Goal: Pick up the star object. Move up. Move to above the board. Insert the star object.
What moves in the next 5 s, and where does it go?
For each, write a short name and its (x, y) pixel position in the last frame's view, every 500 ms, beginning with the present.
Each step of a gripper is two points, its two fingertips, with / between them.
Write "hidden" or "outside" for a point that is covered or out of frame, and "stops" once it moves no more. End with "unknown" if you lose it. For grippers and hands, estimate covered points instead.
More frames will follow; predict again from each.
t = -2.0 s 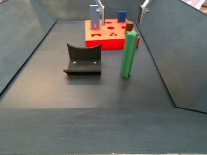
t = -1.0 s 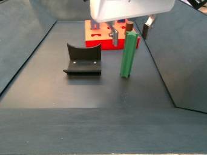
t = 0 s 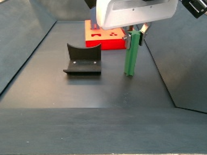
green star peg: (132, 53) (135, 53) (137, 52) (139, 40) (141, 28) (142, 16) (135, 5) (126, 1) hidden hidden hidden
gripper: (128, 47)/(139, 44) (130, 47)/(141, 44) (133, 47)/(144, 44) (136, 36)/(147, 33) (138, 21)/(150, 19) outside outside outside outside outside outside

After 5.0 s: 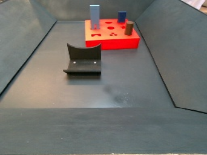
green star peg: hidden hidden hidden (121, 1) (123, 2) (124, 4) (125, 6) (124, 7) (124, 10) (124, 12) (124, 12)
gripper: outside outside outside outside outside outside outside outside outside (121, 0)/(128, 2) (121, 1)/(128, 2)

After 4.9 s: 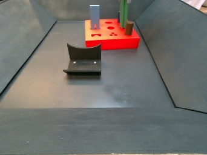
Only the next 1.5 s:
green star peg: (124, 12) (124, 12) (125, 13) (123, 17)
gripper: (121, 1)/(128, 2) (122, 1)/(128, 2) (122, 2)/(129, 3) (121, 5)/(128, 7)

